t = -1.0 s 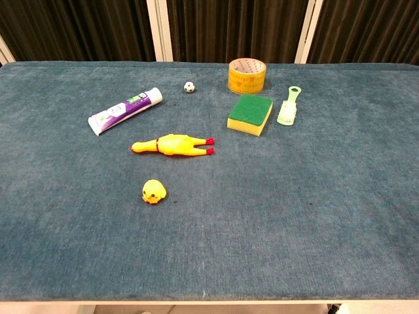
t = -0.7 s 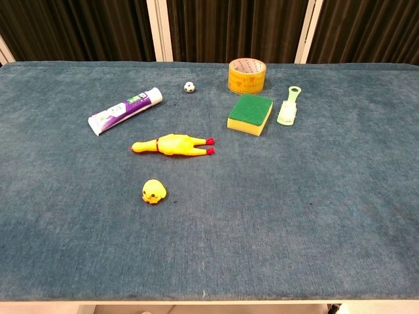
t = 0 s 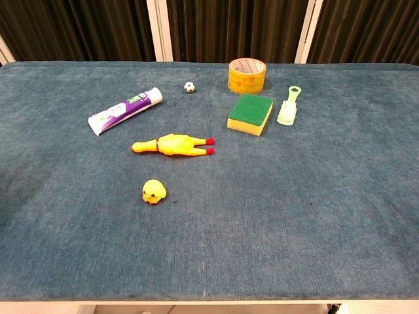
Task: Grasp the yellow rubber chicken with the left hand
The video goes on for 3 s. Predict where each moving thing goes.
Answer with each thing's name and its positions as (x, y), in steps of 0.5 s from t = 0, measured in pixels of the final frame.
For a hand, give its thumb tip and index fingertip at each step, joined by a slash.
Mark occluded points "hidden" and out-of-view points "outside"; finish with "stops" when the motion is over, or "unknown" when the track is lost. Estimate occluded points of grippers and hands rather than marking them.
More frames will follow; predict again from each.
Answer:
yellow rubber chicken: (173, 145) (173, 145) (173, 145) (173, 145) (173, 145) (165, 131) (151, 101)
left robot hand: outside (88, 158)/(118, 101) (139, 157)/(167, 106) (166, 160)/(191, 114) (174, 161)/(195, 125) (167, 142)/(179, 120) (156, 111)/(162, 88)

